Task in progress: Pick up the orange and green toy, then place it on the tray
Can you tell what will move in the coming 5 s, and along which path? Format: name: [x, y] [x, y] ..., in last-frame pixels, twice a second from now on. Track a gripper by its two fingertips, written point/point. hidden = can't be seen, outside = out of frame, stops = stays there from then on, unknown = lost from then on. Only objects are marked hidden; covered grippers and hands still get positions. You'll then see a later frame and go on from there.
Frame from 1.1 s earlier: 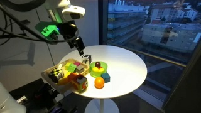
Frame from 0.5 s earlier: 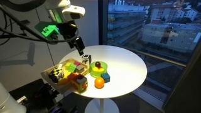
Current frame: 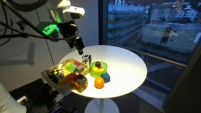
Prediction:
orange and green toy cube: [80, 83] [80, 83] [80, 83] [80, 83] [80, 83] [80, 83] [80, 84] [80, 82] [79, 77] [78, 70] [78, 65]
gripper: [81, 54]/[73, 48] [80, 56]/[72, 51] [80, 63]/[72, 58] [80, 74]/[73, 68] [82, 80]/[75, 75] [84, 83]/[76, 77] [84, 84]/[77, 79] [82, 83]/[78, 80] [80, 75]/[77, 73] [78, 66]/[75, 65] [78, 62]/[75, 61]

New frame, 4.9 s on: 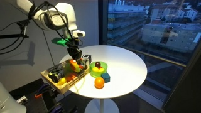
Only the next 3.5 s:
gripper: [78, 63]/[75, 62] [79, 62]/[76, 61] [80, 64]/[75, 63] [81, 64]/[74, 61] [79, 63]/[72, 59] [75, 60]/[68, 56] [69, 56]/[62, 52] [67, 50]/[60, 47]

